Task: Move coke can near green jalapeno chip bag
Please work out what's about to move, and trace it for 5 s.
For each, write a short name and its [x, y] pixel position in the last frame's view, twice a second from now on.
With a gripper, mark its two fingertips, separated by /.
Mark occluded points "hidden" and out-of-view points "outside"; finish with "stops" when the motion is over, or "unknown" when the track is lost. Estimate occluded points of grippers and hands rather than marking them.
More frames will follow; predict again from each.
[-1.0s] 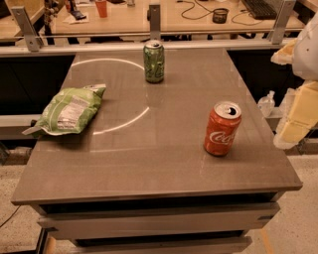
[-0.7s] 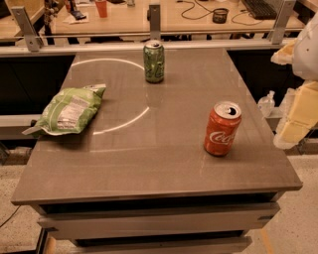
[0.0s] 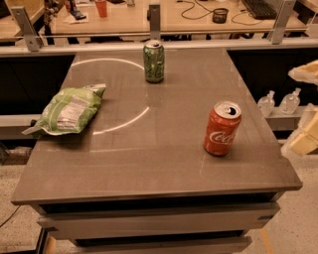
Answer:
robot gripper: [284, 151]/[290, 73] [279, 156]/[288, 81] [274, 161]/[286, 89] [271, 164]/[284, 94] [262, 161]/[272, 93] [250, 159]/[257, 92] [244, 161]/[246, 96] [238, 163]/[235, 99] [232, 166]/[227, 102] [218, 152]/[222, 110] [212, 143]/[218, 118]

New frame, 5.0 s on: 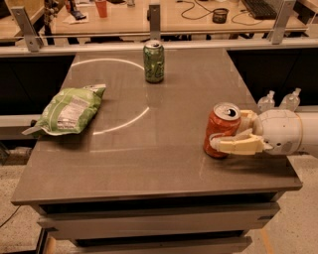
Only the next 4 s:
red Coca-Cola can: [222, 130] [228, 115] [233, 99] [238, 82] [238, 67] [222, 64] [203, 64] [195, 61] [187, 62]
robot gripper: [212, 143]/[218, 118] [216, 125]/[222, 104] [220, 107]/[227, 89] [223, 89]/[232, 73] [223, 72]/[233, 60] [209, 69]/[218, 57] [192, 69]/[200, 58] [184, 66]/[192, 55] [176, 66]/[184, 56]

